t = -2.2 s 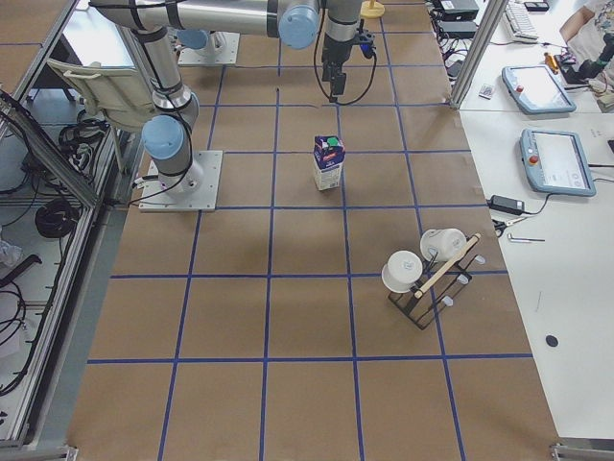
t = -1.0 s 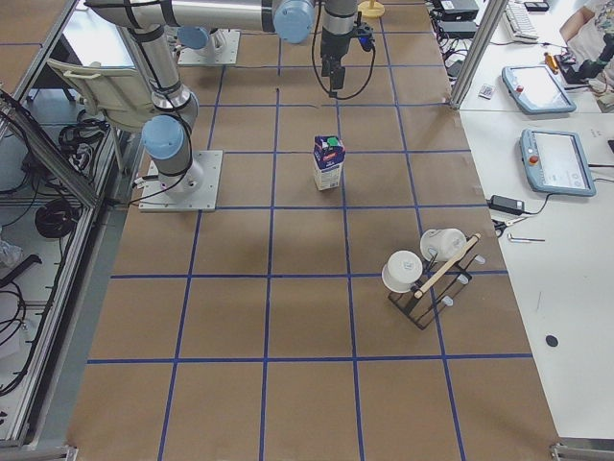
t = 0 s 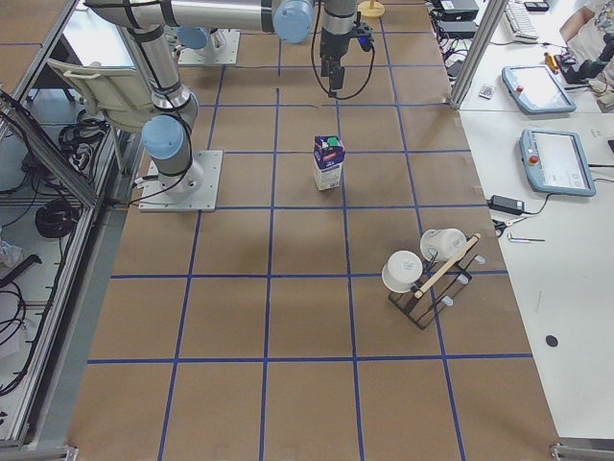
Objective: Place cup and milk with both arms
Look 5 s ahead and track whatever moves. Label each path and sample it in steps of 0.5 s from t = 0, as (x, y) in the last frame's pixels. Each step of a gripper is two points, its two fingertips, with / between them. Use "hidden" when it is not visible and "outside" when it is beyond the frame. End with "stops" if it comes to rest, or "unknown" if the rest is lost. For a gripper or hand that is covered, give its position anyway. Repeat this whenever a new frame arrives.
white cup: hidden hidden hidden hidden hidden (296, 25) (297, 25) (298, 25) (301, 25) (308, 26) (312, 37)
robot's left gripper: outside outside outside outside (316, 1)/(313, 12) (304, 17)/(299, 27) (296, 24)/(294, 34) (296, 28)/(295, 35) (300, 29)/(300, 30) (310, 27)/(310, 28) (319, 40)/(319, 41)
robot's right gripper: (325, 78)/(332, 97) (324, 77)/(331, 96) (323, 82)/(330, 101) (327, 94)/(339, 111) (330, 118)/(343, 132) (327, 138)/(337, 154) (326, 135)/(334, 155) (328, 134)/(336, 153) (329, 136)/(336, 153) (329, 138)/(335, 153) (330, 142)/(334, 151)

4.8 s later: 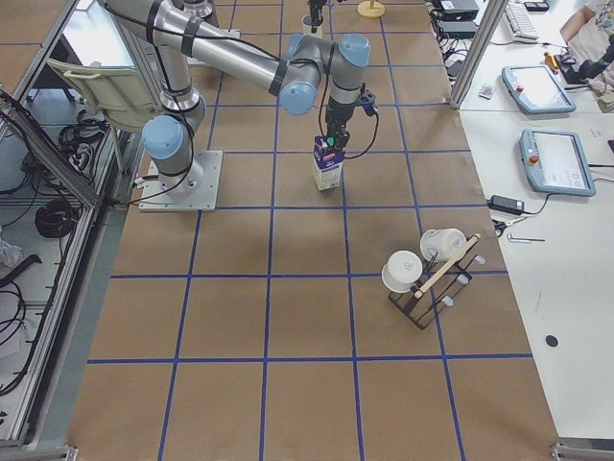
blue and white milk carton: (328, 163) (332, 160) (337, 157) (340, 152) (339, 138) (338, 123) (337, 112) (332, 108) (327, 104) stops
white cup: (312, 26) (313, 50) (314, 74) (315, 96) stops
robot's left gripper: (314, 33)/(314, 34) (324, 51)/(325, 51) (320, 79)/(321, 80) (317, 97)/(318, 97) (317, 94)/(321, 100) (329, 51)/(339, 63) (333, 3)/(338, 15) outside/(329, 8) outside stops
robot's right gripper: (329, 139)/(335, 153) (331, 142)/(334, 150) (336, 138)/(339, 146) (342, 129)/(344, 138) (344, 113)/(345, 121) (343, 99)/(343, 107) (338, 91)/(338, 98) (333, 85)/(333, 92) (329, 84)/(329, 91) stops

